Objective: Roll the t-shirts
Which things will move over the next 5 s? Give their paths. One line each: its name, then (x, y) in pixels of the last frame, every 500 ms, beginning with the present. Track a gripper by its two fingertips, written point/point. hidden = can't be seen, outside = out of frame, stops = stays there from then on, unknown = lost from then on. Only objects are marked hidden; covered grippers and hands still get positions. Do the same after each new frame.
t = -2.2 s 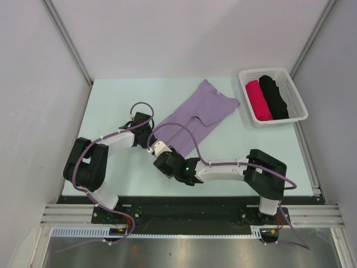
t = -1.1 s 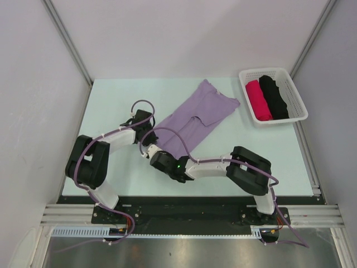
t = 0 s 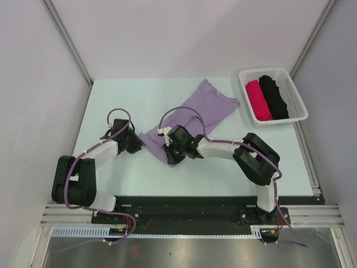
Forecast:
robot's left gripper: (141, 148)/(144, 145) (143, 146)/(147, 142) (142, 148)/(147, 142) (139, 145)/(144, 139) (141, 140)/(142, 139) (143, 138)/(143, 138) (143, 139)/(143, 139) (143, 139)/(143, 139) (141, 139)/(146, 137) (142, 131)/(147, 128) (155, 138)/(157, 138)
robot's right gripper: (169, 163)/(170, 162) (169, 162)/(170, 162) (170, 162)/(170, 161) (170, 162)/(170, 161) (170, 162)/(170, 161) (169, 164)/(175, 158) (161, 162)/(169, 152) (158, 161)/(163, 153) (162, 158)/(164, 155) (165, 151)/(167, 150) (168, 150)/(169, 150)

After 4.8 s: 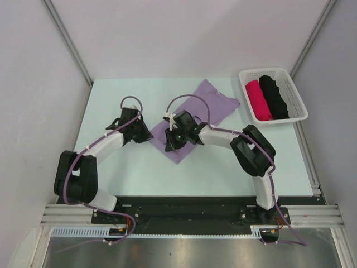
purple t-shirt: (195, 120) (195, 120) (195, 120) (195, 120) (195, 119) (195, 119) (196, 119) (196, 119) (195, 119) (193, 125) (192, 127)
robot's left gripper: (151, 138)/(153, 137) (156, 139)/(158, 138) (156, 136)/(157, 136) (158, 135)/(158, 135) (160, 133)/(160, 133) (162, 133)/(162, 132) (163, 133)/(163, 133) (163, 133)/(163, 133) (158, 132)/(166, 129) (147, 150)/(153, 145) (150, 151)/(156, 146)
robot's right gripper: (166, 151)/(168, 150) (170, 150)/(171, 149) (172, 149)/(173, 149) (172, 148)/(178, 148) (181, 152)/(184, 151) (186, 154)/(190, 153) (169, 157)/(177, 150) (173, 157)/(179, 149) (176, 154)/(177, 152) (174, 164)/(176, 162) (173, 167)/(175, 167)

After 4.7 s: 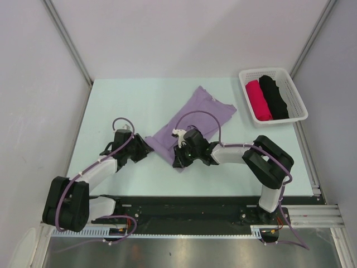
purple t-shirt: (192, 127) (193, 127) (194, 127) (195, 126) (195, 126) (196, 125) (197, 125) (197, 124) stops
robot's left gripper: (147, 155)/(153, 150) (151, 152)/(156, 148) (155, 145)/(159, 143) (159, 142)/(162, 140) (162, 139)/(165, 137) (159, 138)/(165, 134) (161, 148)/(166, 145) (165, 146)/(170, 142) (167, 144)/(172, 141) (167, 145)/(172, 141) (163, 141)/(172, 136)
robot's right gripper: (173, 166)/(175, 165) (174, 167)/(175, 166) (175, 164)/(181, 161) (177, 162)/(183, 158) (180, 161)/(185, 157) (184, 159)/(189, 156) (184, 158)/(188, 156) (185, 157)/(190, 154) (179, 158)/(187, 150) (181, 159)/(185, 154) (185, 153)/(186, 151)

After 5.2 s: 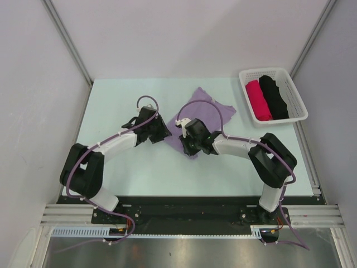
robot's left gripper: (164, 138)/(171, 135) (167, 138)/(170, 136) (173, 137)/(175, 136) (177, 132)/(179, 131) (180, 130)/(182, 129) (180, 130)/(182, 129) (181, 130)/(183, 129) (180, 130)/(183, 129) (172, 125)/(178, 121) (162, 133)/(169, 128) (167, 130)/(172, 126)
robot's right gripper: (185, 151)/(187, 150) (187, 149)/(188, 149) (188, 147)/(189, 147) (192, 140)/(199, 139) (191, 147)/(199, 143) (199, 155)/(205, 151) (187, 152)/(196, 143) (191, 152)/(198, 145) (194, 147)/(197, 145) stops

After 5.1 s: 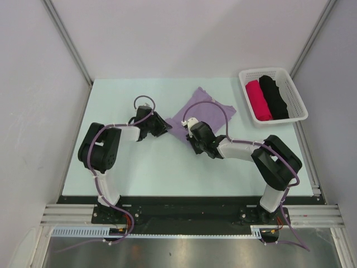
purple t-shirt: (201, 119) (193, 127) (186, 135) (180, 141) (182, 141) (185, 139) (187, 138) (188, 136) (188, 135) (188, 134) (191, 133)
robot's left gripper: (168, 130)/(171, 127) (160, 137)/(160, 137) (141, 154)/(150, 148) (154, 164)/(156, 162) (161, 162)/(163, 161) (166, 156)/(169, 156) (173, 150)/(175, 149) (178, 147)/(181, 146) (173, 143)/(178, 141) (166, 140)/(170, 139) (173, 147)/(176, 146)
robot's right gripper: (193, 147)/(196, 146) (184, 158)/(186, 157) (176, 172)/(177, 171) (178, 170)/(179, 170) (178, 170)/(180, 170) (182, 164)/(188, 164) (183, 160)/(190, 156) (183, 169)/(191, 160) (189, 162)/(192, 159) (192, 156)/(194, 155) (193, 154)/(194, 154)

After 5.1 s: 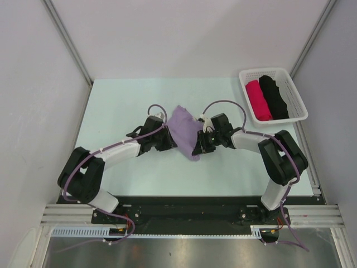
robot's left gripper: (174, 147)/(177, 146) (181, 140)/(183, 139) (187, 134)/(190, 133) (186, 133)/(191, 130) (166, 134)/(172, 130) (157, 155)/(162, 151) (164, 144)/(170, 140) (174, 132)/(179, 129) (176, 130)/(181, 127) (175, 129)/(182, 125) (159, 138)/(166, 133)
robot's right gripper: (193, 154)/(195, 154) (194, 150)/(200, 149) (187, 149)/(195, 143) (191, 152)/(199, 143) (193, 148)/(195, 145) (181, 160)/(182, 158) (182, 159)/(184, 157) (182, 156)/(185, 154) (183, 153)/(192, 145) (186, 153)/(190, 149) (182, 155)/(185, 153)

